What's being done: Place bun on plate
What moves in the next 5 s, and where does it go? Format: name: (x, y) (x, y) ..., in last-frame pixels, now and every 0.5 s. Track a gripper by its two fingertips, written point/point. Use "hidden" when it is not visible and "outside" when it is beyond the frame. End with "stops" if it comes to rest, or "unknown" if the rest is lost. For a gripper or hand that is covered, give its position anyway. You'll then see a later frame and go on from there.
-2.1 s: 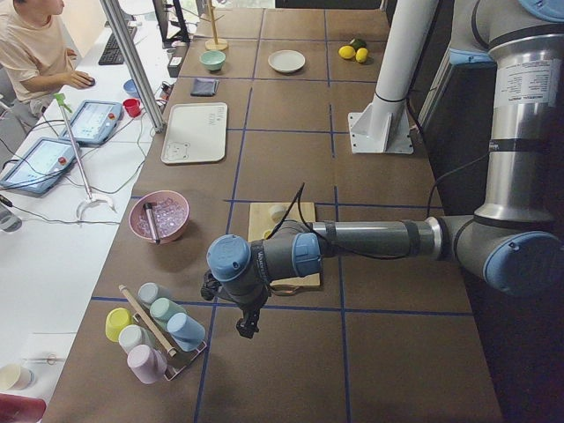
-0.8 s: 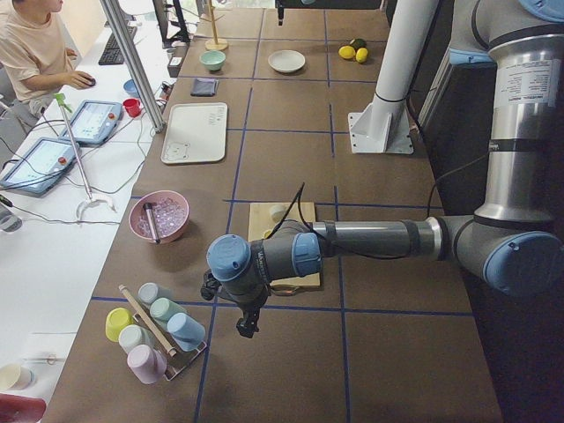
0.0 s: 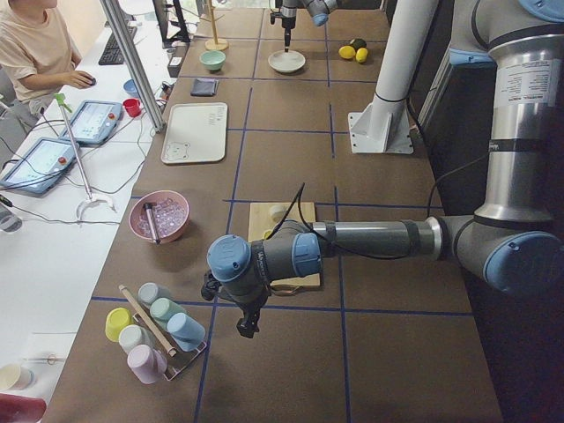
round cream plate: (286, 61) (284, 63) (282, 64) (281, 74) (281, 93) (280, 113) (280, 125) stops
left gripper: (249, 338)/(241, 333) (250, 338)/(242, 333) (250, 338)/(242, 333) (250, 338)/(242, 333) (251, 338)/(243, 334) (251, 339)/(243, 335) (251, 339)/(243, 335) (250, 339)/(242, 335) (243, 334)/(236, 330) (233, 327)/(226, 322) (222, 319)/(216, 314)
right gripper: (286, 53)/(286, 50) (284, 53)/(284, 51) (281, 54)/(281, 51) (279, 63)/(279, 60) (279, 81)/(279, 78) (279, 100)/(279, 97) (276, 107)/(276, 105) (268, 97)/(268, 95) (262, 85)/(262, 81) outside outside

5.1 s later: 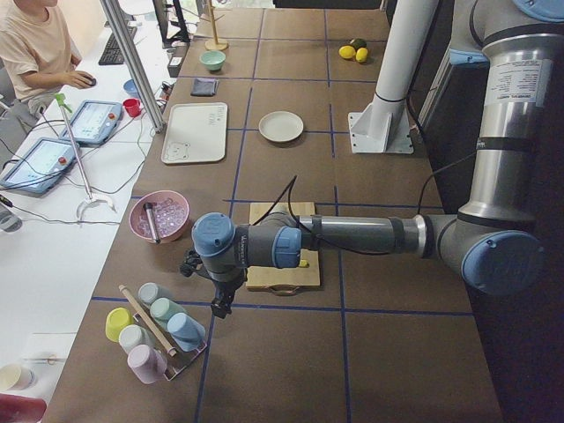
small white bun: (279, 212) (279, 212) (279, 212) (279, 212) (279, 212) (279, 212) (279, 210) (279, 183) (278, 151) (279, 129) (282, 129)
left gripper: (221, 318)/(215, 313) (236, 278)/(231, 274) (250, 239)/(246, 235) (266, 215)/(264, 212) (278, 214)/(277, 209) (280, 218)/(279, 213) (280, 215)/(279, 209) (279, 187)/(279, 182) (278, 155)/(278, 150) (279, 132)/(279, 128) (283, 131)/(283, 127)

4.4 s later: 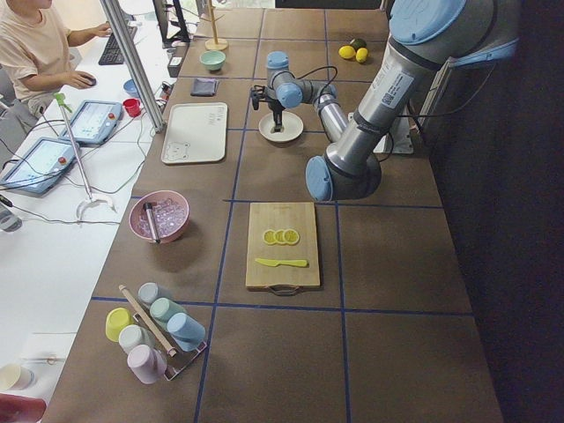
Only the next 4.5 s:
left gripper: (278, 132)/(278, 128) (282, 131)/(282, 127) (285, 131)/(285, 126) (273, 134)/(273, 130) (254, 176)/(251, 172) (234, 220)/(227, 218) (248, 281)/(242, 278) (262, 313)/(258, 311) (260, 316)/(257, 313) (258, 319)/(257, 316)

